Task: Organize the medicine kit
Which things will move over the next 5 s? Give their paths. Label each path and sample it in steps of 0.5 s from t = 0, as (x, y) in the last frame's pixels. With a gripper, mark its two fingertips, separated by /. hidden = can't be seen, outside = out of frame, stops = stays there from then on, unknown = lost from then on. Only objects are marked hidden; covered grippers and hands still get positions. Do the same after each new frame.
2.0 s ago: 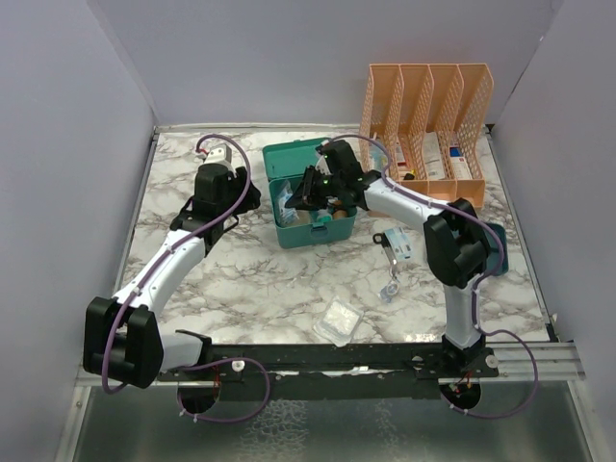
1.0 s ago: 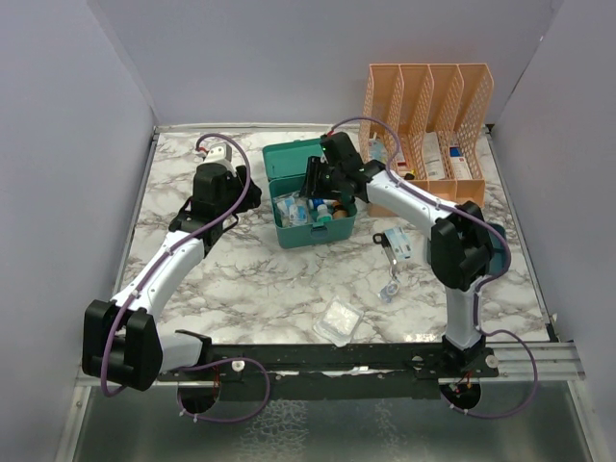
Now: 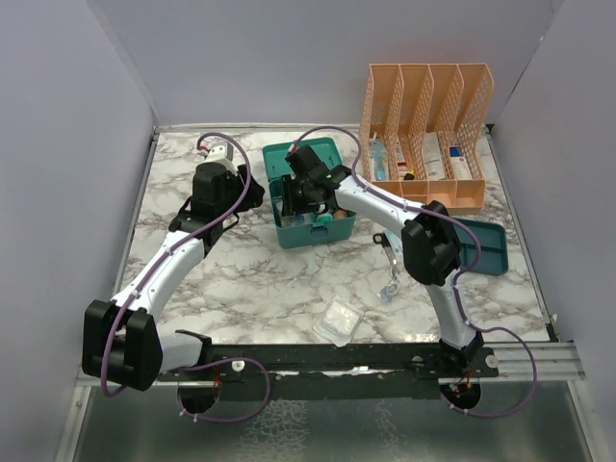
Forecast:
white gauze packet: (339, 321) (339, 321) (339, 321) (339, 321) (339, 321) (339, 321) (338, 309) (336, 277) (336, 244) (326, 220) (316, 196)
robot's left gripper: (246, 192)/(262, 189) (248, 188)/(265, 187) (267, 183)/(295, 197) (275, 182)/(302, 199) (277, 183)/(305, 200) (278, 183)/(306, 201) (278, 183)/(306, 201) (282, 188)/(309, 205) (303, 196)/(322, 214) (309, 193)/(324, 207) (308, 196)/(309, 197)
robot's right gripper: (283, 215)/(296, 213) (301, 196)/(315, 195) (350, 239)/(368, 238) (353, 284)/(370, 282) (356, 313)/(368, 313) (356, 318)/(364, 318) (355, 301)/(357, 301) (355, 271)/(356, 271) (356, 232)/(358, 231) (342, 200)/(343, 199) (335, 200)/(339, 197)

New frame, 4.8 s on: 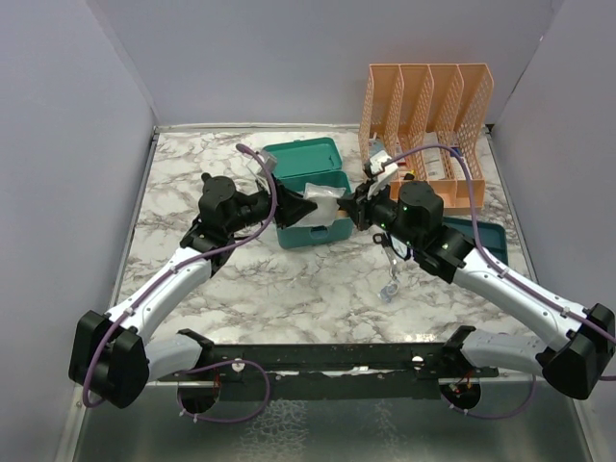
white gauze packet: (321, 205) (309, 181) (307, 164) (310, 161) (314, 161) (319, 167) (315, 177) (299, 199) (290, 206) (291, 208) (293, 211)
robot's left gripper: (314, 200)/(317, 203) (299, 178)/(300, 179) (302, 159)/(303, 160) (303, 157)/(304, 158) (306, 153)/(307, 154) (284, 158)/(301, 158) (245, 188)/(268, 178) (243, 194)/(266, 185) stops
robot's right gripper: (338, 200)/(339, 199) (332, 190)/(346, 179) (316, 182)/(320, 173) (327, 159)/(336, 152) (321, 163)/(322, 159) (326, 166)/(327, 165) (322, 179)/(323, 179) (301, 201)/(303, 201) (290, 206)/(292, 206) (285, 206)/(299, 209) (297, 200)/(313, 201)

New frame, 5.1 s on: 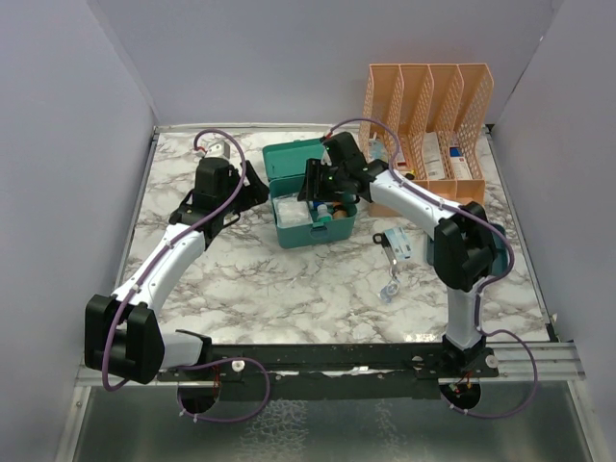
light blue flat packet: (398, 244) (398, 244) (398, 244) (398, 244) (398, 244) (398, 244) (401, 245) (405, 246) (407, 247) (407, 248) (421, 242)
robot's left gripper: (244, 197)/(267, 189) (244, 184)/(269, 182) (229, 199)/(258, 200) (235, 204)/(263, 207) (244, 206)/(271, 211) (246, 207)/(272, 211) (247, 208)/(273, 211) (247, 208)/(272, 211) stops
robot's right gripper: (299, 199)/(314, 200) (335, 176)/(352, 178) (406, 219)/(424, 225) (425, 231)/(446, 240) (420, 238)/(438, 244) (404, 233)/(420, 236) (392, 242)/(404, 243) (395, 239)/(406, 239) (398, 235)/(409, 236) (401, 239)/(403, 239) (411, 228)/(412, 228)

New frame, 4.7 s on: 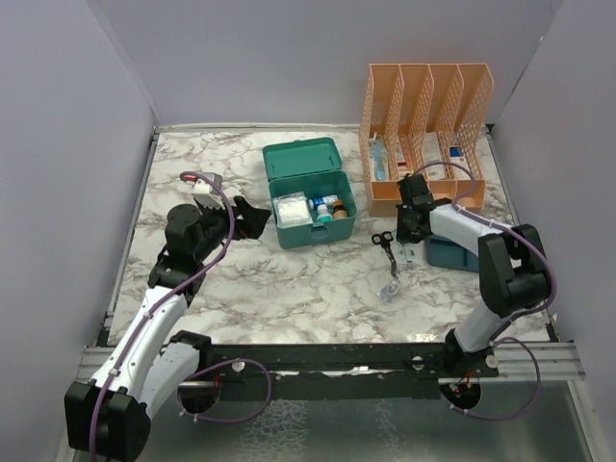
light blue flat packet: (406, 248) (428, 238) (440, 242) (445, 252) (449, 259) (449, 255) (445, 256) (436, 255) (416, 258) stops
teal divided tray: (466, 245) (467, 245) (467, 245) (467, 245) (467, 245) (467, 245) (464, 246) (456, 246) (434, 245) (430, 246) (430, 248)
robot's right gripper: (402, 240)/(404, 240) (422, 220)/(424, 221) (453, 233)/(454, 235) (455, 252)/(455, 254) (460, 258)/(459, 260) (458, 251)/(458, 253) (453, 256)/(453, 258) (440, 255)/(440, 256) (417, 256)/(418, 258) (425, 252)/(429, 267) (418, 229)/(432, 243)

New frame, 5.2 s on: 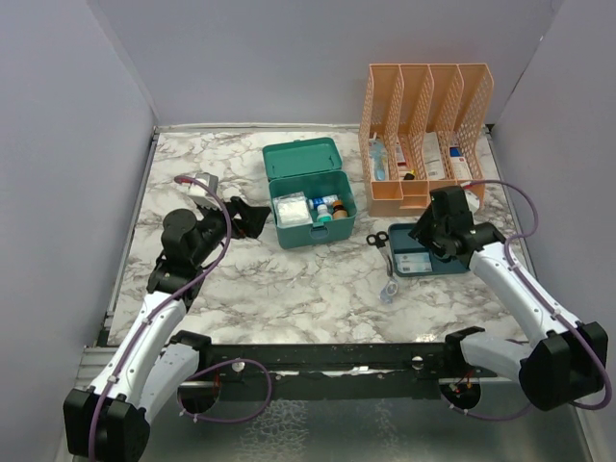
tape roll in clear wrapper: (389, 291) (389, 291) (387, 291) (386, 290) (386, 289) (402, 261) (422, 238) (441, 256) stops
robot's right gripper: (413, 233)/(426, 242) (399, 281)/(410, 288) (392, 291)/(400, 296) (390, 283)/(400, 289) (391, 288)/(393, 290) (395, 267)/(396, 268) (431, 238)/(433, 239) (450, 257)/(451, 258) (448, 258)/(452, 262) (453, 252)/(459, 257) (435, 242)/(444, 249)

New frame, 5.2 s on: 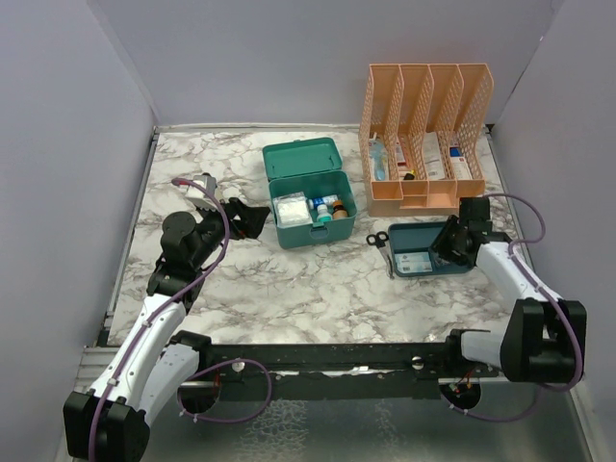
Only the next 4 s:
black-handled scissors: (382, 252) (382, 252) (382, 252) (382, 252) (382, 252) (382, 252) (372, 258) (369, 263) (368, 263)
robot's right gripper: (432, 248)/(441, 254) (427, 254)/(438, 262) (435, 239)/(447, 247) (395, 244)/(407, 246) (370, 249)/(382, 249) (371, 247)/(387, 247) (362, 252)/(375, 252) (364, 258)/(379, 258) (368, 272)/(378, 271)

